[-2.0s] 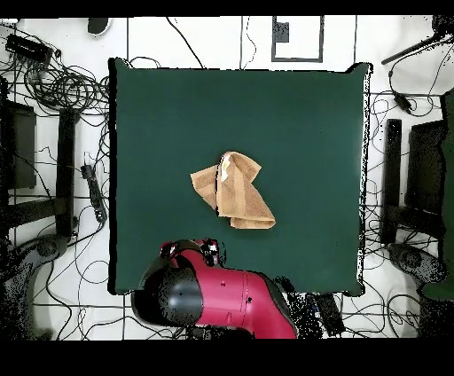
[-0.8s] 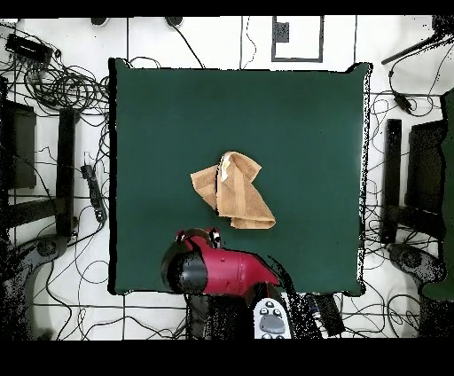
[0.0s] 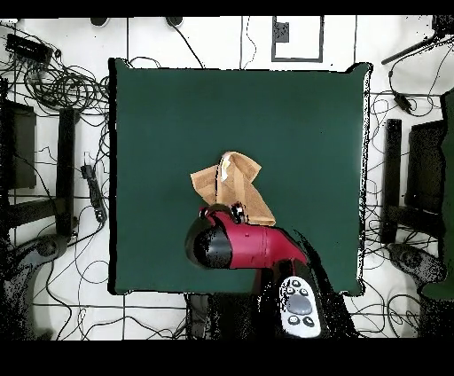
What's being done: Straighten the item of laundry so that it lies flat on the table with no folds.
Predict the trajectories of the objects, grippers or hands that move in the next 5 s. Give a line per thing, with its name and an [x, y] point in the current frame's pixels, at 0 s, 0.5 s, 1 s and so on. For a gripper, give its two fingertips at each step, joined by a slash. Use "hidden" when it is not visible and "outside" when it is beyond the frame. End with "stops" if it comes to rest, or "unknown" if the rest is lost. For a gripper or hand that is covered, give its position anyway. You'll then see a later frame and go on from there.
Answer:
gripper: [221, 205]/[236, 203] [221, 188]/[236, 186] [220, 184]/[235, 181] [221, 191]/[235, 189] [216, 195]/[230, 192] [204, 200]/[218, 197] [203, 202]/[216, 199] [208, 207]/[221, 204] [216, 220]/[230, 218] [218, 223]/[231, 221] [216, 229]/[228, 226]

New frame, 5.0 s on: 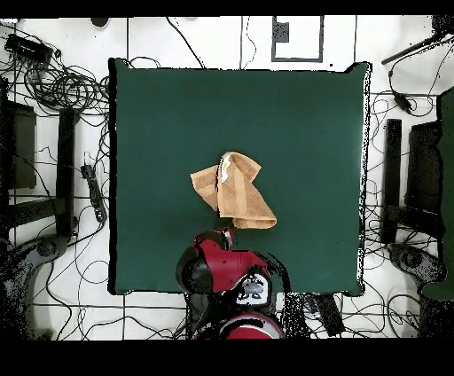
tan towel: [235, 192] [235, 192] [235, 191] [235, 191] [236, 189] [237, 188] [246, 185] [255, 177] stops
gripper: [216, 230]/[228, 227] [216, 234]/[228, 231] [213, 228]/[226, 226] [211, 218]/[224, 216] [212, 210]/[225, 207] [214, 204]/[227, 202] [235, 199]/[249, 198] [254, 199]/[268, 199] [247, 196]/[262, 196] [230, 191]/[244, 190] [225, 183]/[239, 181]

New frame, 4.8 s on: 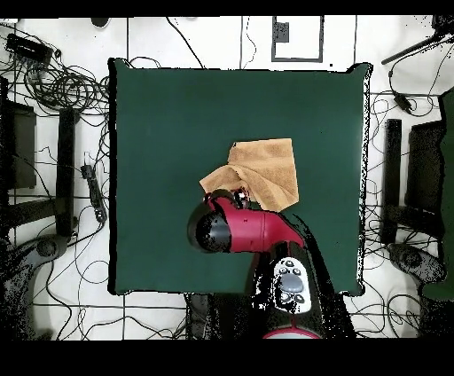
gripper: [225, 191]/[240, 189] [230, 174]/[245, 172] [246, 163]/[260, 160] [261, 162]/[275, 160] [254, 176]/[267, 173] [251, 180]/[265, 177] [252, 183]/[266, 179] [251, 183]/[265, 180] [243, 189]/[256, 185] [240, 188]/[252, 184] [247, 184]/[247, 184]

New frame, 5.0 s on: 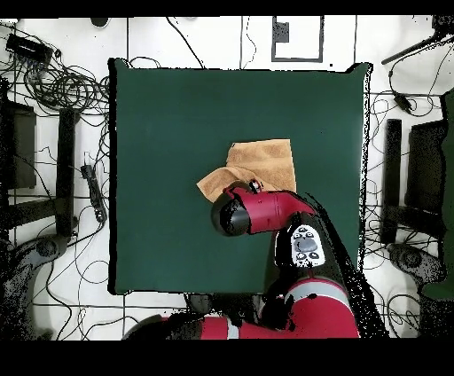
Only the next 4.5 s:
tan towel: [253, 179] [255, 179] [255, 181] [256, 184] [255, 189] [258, 200] [262, 210] [266, 212] [269, 209] [272, 207]
gripper: [247, 184]/[247, 184] [250, 183]/[250, 183] [253, 191]/[253, 191] [250, 206]/[250, 206] [244, 225]/[244, 225] [247, 247]/[247, 247] [248, 260]/[248, 260] [262, 260]/[262, 260] [282, 245]/[282, 245] [292, 241]/[292, 241]

